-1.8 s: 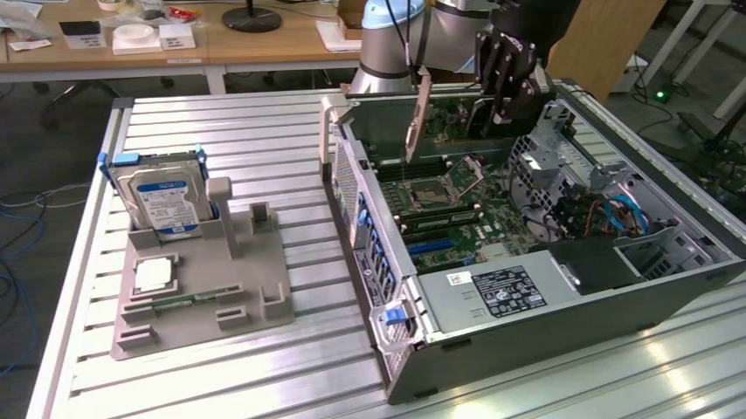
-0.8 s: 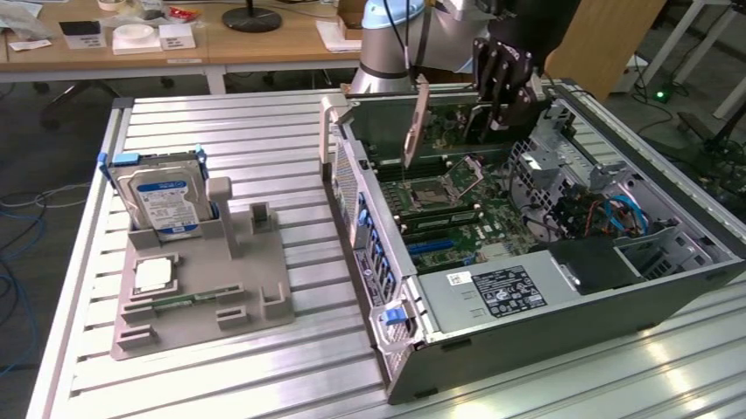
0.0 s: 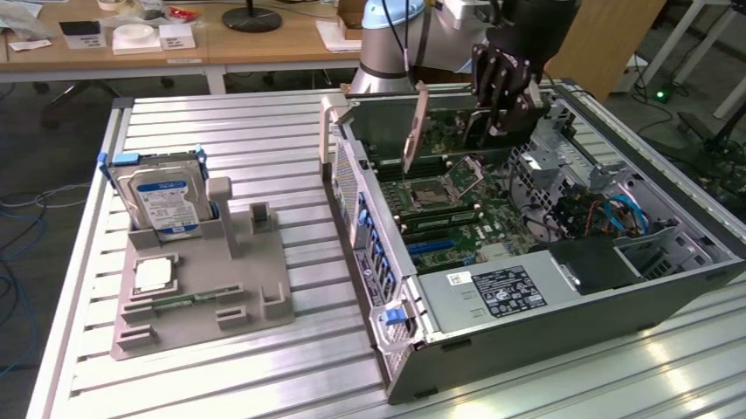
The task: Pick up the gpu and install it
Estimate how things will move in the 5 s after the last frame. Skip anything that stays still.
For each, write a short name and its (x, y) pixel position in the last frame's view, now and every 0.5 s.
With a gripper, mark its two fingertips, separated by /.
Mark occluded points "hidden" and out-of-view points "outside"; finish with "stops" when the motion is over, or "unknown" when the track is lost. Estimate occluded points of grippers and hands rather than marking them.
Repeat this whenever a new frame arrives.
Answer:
graphics card: (476, 128) (476, 131) (476, 134) (476, 136) (476, 139) (476, 139) (474, 142) (473, 145) (471, 148) (469, 151) (467, 154)
gripper: (478, 137)/(484, 147) (478, 138)/(484, 148) (479, 142)/(485, 152) (479, 144)/(485, 154) (478, 145)/(484, 155) (478, 146)/(484, 156) (477, 148)/(483, 158) (476, 151)/(482, 161) stops

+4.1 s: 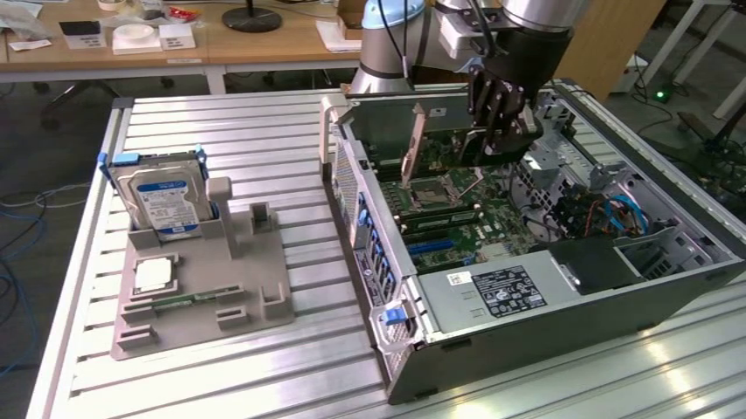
graphics card: (471, 149) (469, 152) (467, 154) (465, 157) (463, 159) (462, 162) (460, 167) (457, 172) (455, 176) (453, 179) (451, 183)
gripper: (475, 154)/(480, 164) (473, 155)/(479, 165) (472, 156)/(478, 166) (470, 160)/(475, 171) (468, 165)/(474, 175) (467, 167)/(473, 177) (465, 171)/(471, 181) (462, 176)/(467, 186) (461, 180)/(467, 190) (460, 183)/(466, 193) (458, 187)/(464, 197)

